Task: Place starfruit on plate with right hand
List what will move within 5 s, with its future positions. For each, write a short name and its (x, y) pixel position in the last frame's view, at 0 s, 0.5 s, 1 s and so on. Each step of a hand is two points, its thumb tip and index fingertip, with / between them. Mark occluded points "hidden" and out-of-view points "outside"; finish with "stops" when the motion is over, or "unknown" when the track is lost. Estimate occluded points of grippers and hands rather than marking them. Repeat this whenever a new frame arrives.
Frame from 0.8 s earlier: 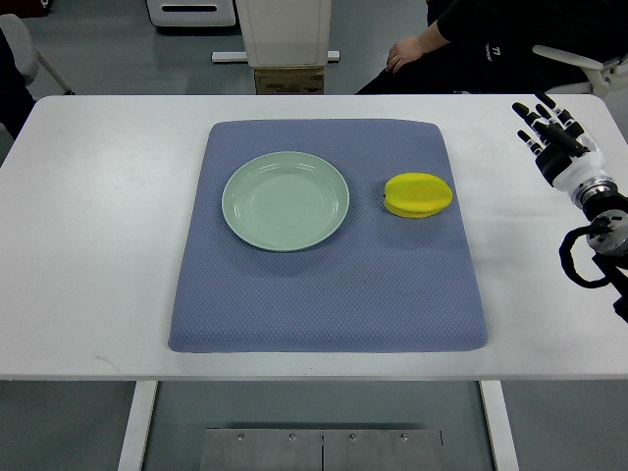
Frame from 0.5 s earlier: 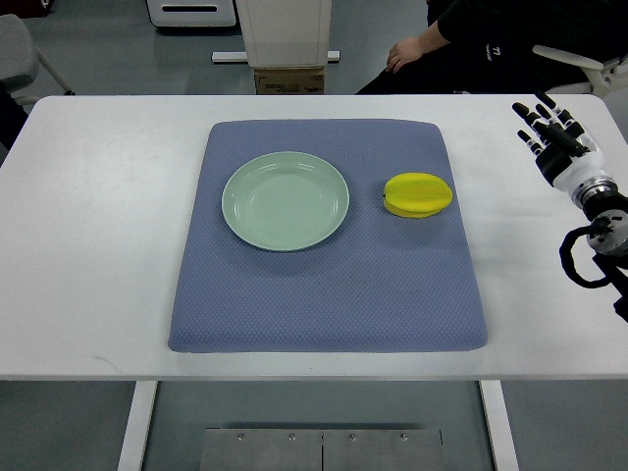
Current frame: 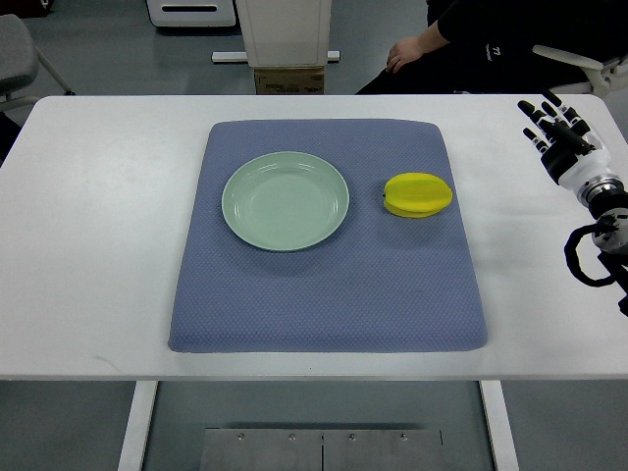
right robot hand: (520, 102)/(544, 91) (525, 100)/(549, 89) (522, 98)/(546, 87) (511, 91)/(534, 77) (501, 90)/(522, 76) (491, 88)/(510, 74) (478, 89)/(494, 70) (428, 144)/(436, 94) (415, 189)/(417, 137) (405, 216)/(403, 163) (402, 218)/(398, 172)

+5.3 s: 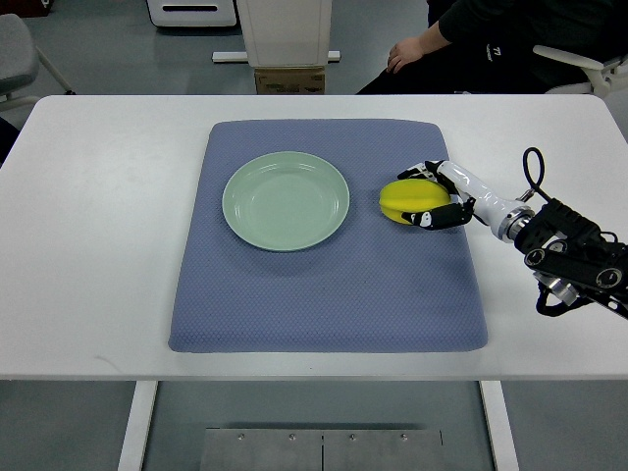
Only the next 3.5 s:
yellow starfruit: (414, 201) (406, 183) (404, 158) (378, 157) (335, 175) (292, 192) (297, 194) (302, 196)
right robot hand: (402, 216)/(397, 177) (391, 194)/(390, 158) (389, 169)/(388, 132) (364, 169)/(361, 131) (322, 188)/(317, 149) (281, 206)/(273, 167) (323, 169)/(329, 132) (365, 132)/(384, 96)

